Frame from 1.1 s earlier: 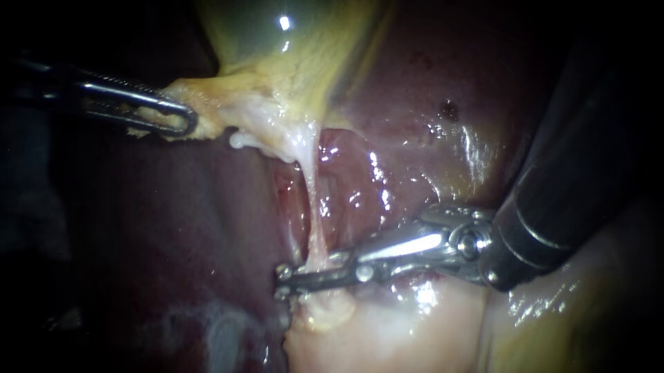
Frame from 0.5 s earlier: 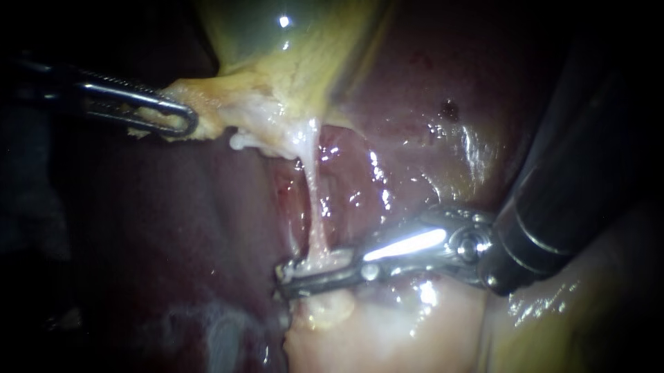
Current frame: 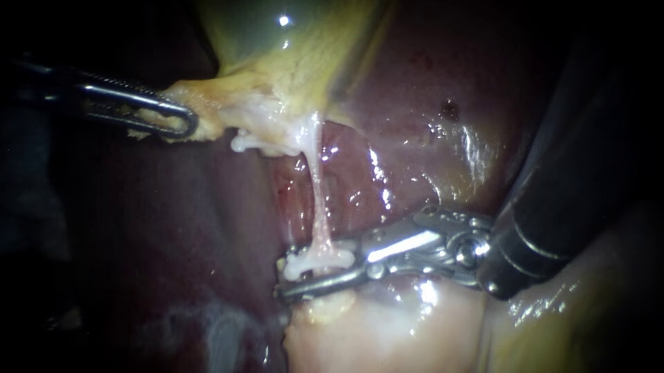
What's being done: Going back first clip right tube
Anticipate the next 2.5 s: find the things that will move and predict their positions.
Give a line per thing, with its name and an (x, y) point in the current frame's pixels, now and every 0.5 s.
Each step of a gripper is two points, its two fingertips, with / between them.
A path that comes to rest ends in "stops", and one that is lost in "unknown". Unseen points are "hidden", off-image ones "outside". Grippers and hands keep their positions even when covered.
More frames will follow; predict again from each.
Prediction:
white surgical clip: (319, 259) (325, 264) (326, 264) (327, 263) (327, 263) (332, 266)
left gripper: (196, 125)/(191, 130) (196, 127)/(191, 131) (196, 128)/(191, 132) (197, 128)/(191, 133) (198, 128)/(193, 133) (209, 136)/(202, 140)
right gripper: (280, 264)/(277, 293) (310, 212)/(300, 266) (353, 192)/(353, 253) (394, 176)/(398, 239) (404, 169)/(406, 231) (404, 169)/(407, 232)

